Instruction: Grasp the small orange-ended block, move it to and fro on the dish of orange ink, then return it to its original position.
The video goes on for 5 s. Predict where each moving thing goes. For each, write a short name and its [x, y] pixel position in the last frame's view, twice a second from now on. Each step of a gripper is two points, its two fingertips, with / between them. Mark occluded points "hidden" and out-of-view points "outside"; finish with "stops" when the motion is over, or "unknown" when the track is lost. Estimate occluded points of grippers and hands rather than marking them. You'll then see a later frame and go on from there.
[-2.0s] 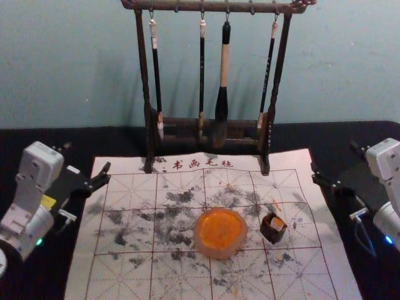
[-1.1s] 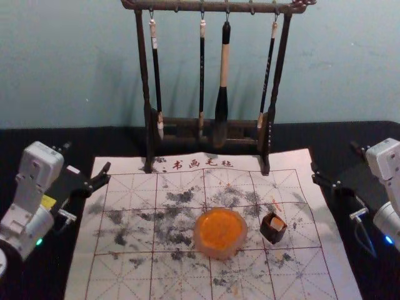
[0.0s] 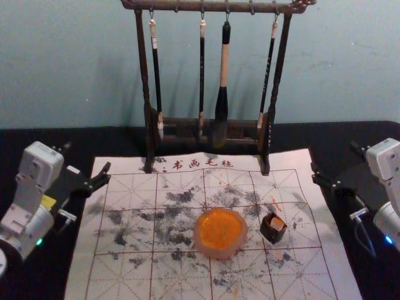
robot's right gripper: [315, 163]/[351, 143] [315, 163]/[351, 143] [318, 170]/[354, 150] [311, 183]/[345, 160] [285, 208]/[314, 179] [272, 233]/[296, 199] [266, 239]/[289, 207] [264, 237]/[287, 206] [264, 237]/[287, 206] [266, 233]/[284, 209] [272, 226]/[279, 216]

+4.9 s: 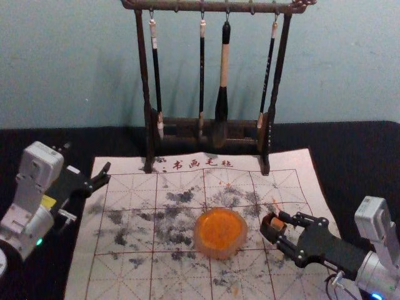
small orange ink stick: [274, 229] [273, 229] [275, 226] [277, 216] [277, 200] [255, 199] [231, 213] [217, 222] [213, 218] [216, 212] [224, 212]
robot's right gripper: [271, 227]/[280, 215] [276, 223]/[279, 219] [276, 223]/[279, 219] [283, 209]/[286, 205] [285, 192]/[288, 189] [257, 191]/[260, 188] [230, 207]/[232, 203] [216, 216]/[218, 212] [212, 212]/[214, 208] [216, 204]/[218, 200] [224, 203]/[227, 200]

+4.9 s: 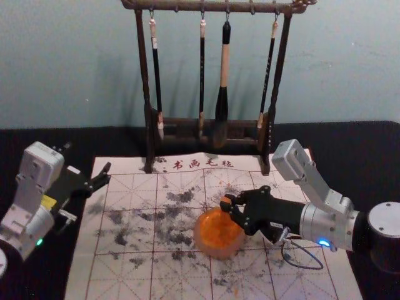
small orange ink stick: [224, 209] [224, 223] [211, 224] [213, 215] [220, 209] [228, 210] [220, 215] [212, 220] [219, 217] [225, 215] [231, 212]
robot's right gripper: [223, 202]/[225, 198] [223, 216]/[225, 212] [209, 217]/[211, 213] [208, 209]/[210, 205] [219, 200]/[221, 196] [228, 204]/[231, 200] [221, 215]/[223, 211] [211, 213]/[213, 209] [212, 204]/[214, 200] [225, 200]/[227, 196] [230, 205]/[232, 202]

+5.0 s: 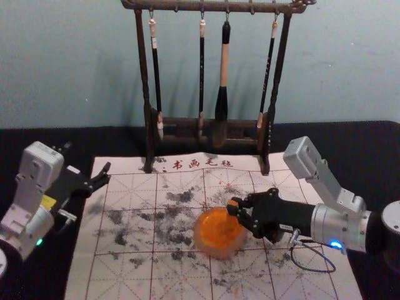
small orange ink stick: [231, 212] [219, 226] [212, 225] [211, 218] [216, 211] [226, 212] [224, 223] [225, 215] [226, 207] [252, 206] [279, 205]
robot's right gripper: [230, 205]/[232, 202] [218, 219]/[220, 215] [210, 218]/[212, 214] [209, 211]/[211, 207] [215, 204]/[217, 200] [224, 204]/[226, 201] [223, 215]/[226, 211] [214, 216]/[216, 212] [224, 199]/[226, 196] [260, 191]/[263, 187] [279, 195]/[282, 192]

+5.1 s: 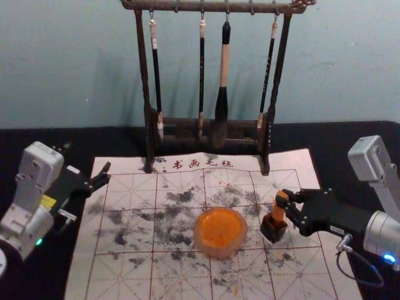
small orange ink stick: [279, 206] [278, 213] [276, 218] [275, 220] [275, 222] [275, 223] [276, 226] stops
robot's right gripper: [280, 197]/[283, 193] [279, 204]/[282, 201] [276, 210]/[279, 206] [275, 212]/[278, 209] [275, 213]/[277, 210] [275, 212]/[278, 209] [268, 217]/[281, 203] [263, 223]/[286, 198] [273, 192]/[302, 169] [297, 169]/[335, 150] [304, 183]/[342, 167]

